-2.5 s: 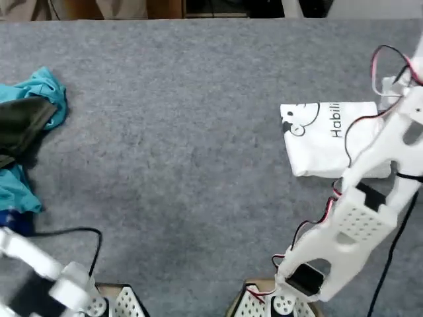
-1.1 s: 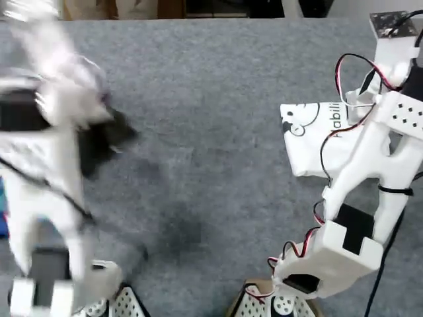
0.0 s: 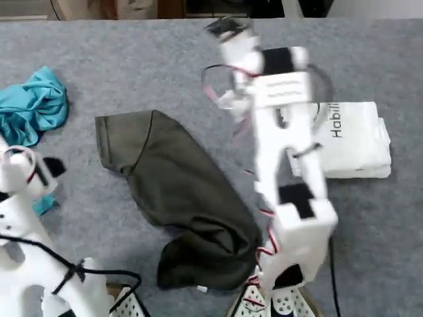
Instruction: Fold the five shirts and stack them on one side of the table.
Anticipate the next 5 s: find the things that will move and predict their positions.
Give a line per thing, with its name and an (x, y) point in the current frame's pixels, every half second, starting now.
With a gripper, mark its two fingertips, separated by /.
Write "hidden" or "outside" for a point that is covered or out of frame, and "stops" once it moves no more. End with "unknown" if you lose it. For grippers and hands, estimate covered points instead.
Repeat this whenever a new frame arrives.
dark olive T-shirt: (185, 200) (189, 197) (197, 197) (217, 207) (220, 214) (222, 212) (223, 211) (223, 211) (223, 211) (223, 210) (231, 189)
left gripper: (64, 168)/(36, 188) (65, 183)/(37, 200) (77, 193)/(48, 208) (136, 192)/(104, 202) (180, 201)/(158, 211) (190, 212)/(180, 218) (166, 200)/(160, 204) (143, 189)/(137, 192) (142, 188)/(136, 192) (142, 188)/(136, 192) (141, 182)/(133, 187)
right gripper: (231, 122)/(246, 116) (217, 134)/(227, 131) (217, 147)/(223, 145) (261, 164)/(266, 162) (266, 180)/(274, 178) (273, 154)/(287, 152) (261, 134)/(276, 131) (252, 129)/(263, 127) (251, 128)/(260, 126) (254, 123)/(259, 121) (286, 52)/(292, 49)

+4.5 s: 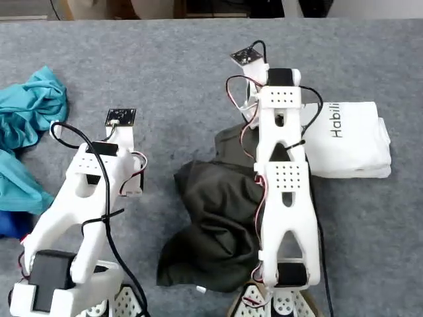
dark olive T-shirt: (223, 211) (231, 190) (242, 180) (242, 181) (243, 181) (233, 178) (199, 151) (186, 129) (196, 117) (197, 119) (197, 123)
left gripper: (142, 188)/(136, 192) (141, 182)/(134, 187) (168, 179)/(151, 185) (185, 181)/(171, 186) (204, 182)/(194, 187) (178, 170)/(173, 174) (129, 143)/(124, 147) (113, 121)/(101, 130) (132, 108)/(107, 124) (169, 122)/(151, 132) (192, 131)/(186, 135)
right gripper: (252, 127)/(257, 125) (284, 57)/(289, 54) (316, 29)/(321, 25) (317, 35)/(322, 32) (325, 43)/(330, 40) (325, 43)/(330, 40) (323, 43)/(328, 40) (321, 41)/(326, 38) (321, 36)/(326, 33) (316, 39)/(321, 36) (312, 43)/(317, 40)

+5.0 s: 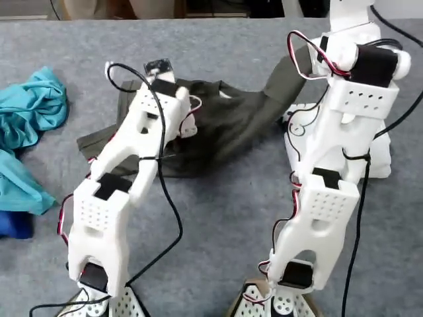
dark olive T-shirt: (197, 123) (203, 134) (205, 144) (206, 145) (206, 145) (198, 143) (170, 134) (165, 129) (164, 127) (165, 128) (168, 130)
left gripper: (194, 131)/(188, 135) (219, 177)/(213, 179) (206, 190)/(189, 202) (176, 140)/(147, 162) (179, 147)/(163, 156) (173, 150)/(168, 153) (111, 122)/(106, 126) (76, 111)/(72, 115) (135, 90)/(119, 99) (177, 99)/(159, 108) (193, 129)/(182, 135)
right gripper: (311, 44)/(317, 40) (305, 67)/(310, 64) (303, 79)/(309, 77) (299, 81)/(304, 79) (289, 86)/(294, 83) (288, 87)/(293, 85) (289, 87)/(294, 85) (296, 88)/(301, 86) stops

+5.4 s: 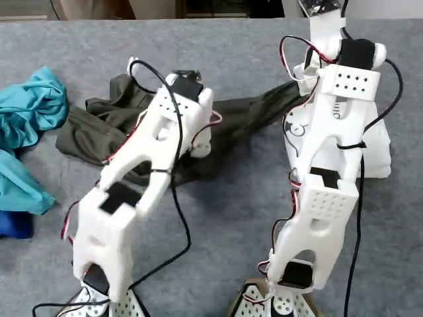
dark olive T-shirt: (170, 131) (178, 138) (183, 140) (184, 141) (184, 141) (184, 141) (184, 140) (182, 137) (181, 124) (194, 108) (216, 169)
left gripper: (206, 154)/(200, 156) (216, 195)/(204, 198) (227, 200)/(211, 203) (241, 199)/(226, 202) (249, 196)/(235, 200) (250, 192)/(239, 195) (244, 191)/(238, 193) (225, 175)/(219, 178) (133, 126)/(127, 130) (16, 98)/(9, 102) outside
right gripper: (300, 90)/(305, 87) (300, 90)/(305, 87) (307, 91)/(312, 89) (316, 93)/(321, 90) (316, 93)/(321, 90) (316, 93)/(321, 90) (316, 93)/(321, 90) (316, 93)/(321, 90) (322, 79)/(328, 76) (363, 34)/(372, 32) outside

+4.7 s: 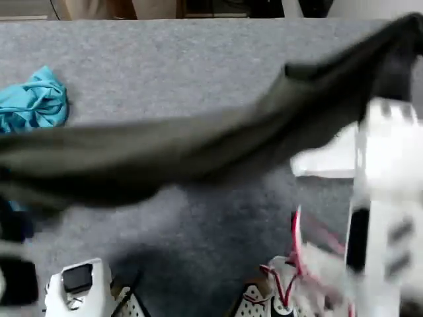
dark olive T-shirt: (208, 140) (221, 188) (218, 170) (185, 151) (152, 132) (160, 124) (166, 135) (170, 152) (171, 163) (167, 166) (168, 168)
left gripper: outside outside outside outside (6, 124)/(1, 128) (57, 73)/(51, 77) (74, 95)/(68, 98) (84, 134)/(78, 138) (86, 169)/(80, 174) (83, 189)/(76, 193) (85, 178)/(78, 183)
right gripper: (395, 56)/(405, 54) outside outside outside (297, 5)/(305, 2) (246, 9)/(253, 5) (238, 46)/(245, 43) (241, 92)/(247, 89) (245, 144)/(251, 141) (249, 194)/(255, 191) (242, 216)/(248, 213)

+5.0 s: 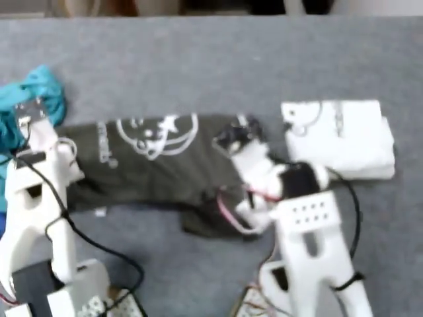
dark olive T-shirt: (168, 168) (169, 170) (170, 171) (171, 171) (171, 171) (168, 168) (168, 167) (168, 165) (169, 162) (171, 159) (173, 156)
left gripper: (85, 178)/(78, 183) (87, 177)/(76, 185) (88, 171)/(69, 182) (81, 146)/(65, 158) (92, 142)/(79, 151) (84, 134)/(77, 140) (78, 131)/(72, 135) (78, 130)/(72, 134) (79, 131)/(74, 136) (81, 134)/(76, 138) (83, 136)/(77, 141)
right gripper: (242, 216)/(248, 213) (234, 223)/(242, 219) (236, 211)/(249, 202) (233, 161)/(248, 152) (223, 129)/(239, 123) (239, 103)/(253, 100) (225, 111)/(240, 106) (224, 127)/(232, 124) (221, 149)/(229, 145) (217, 172)/(226, 167) (213, 195)/(223, 188)

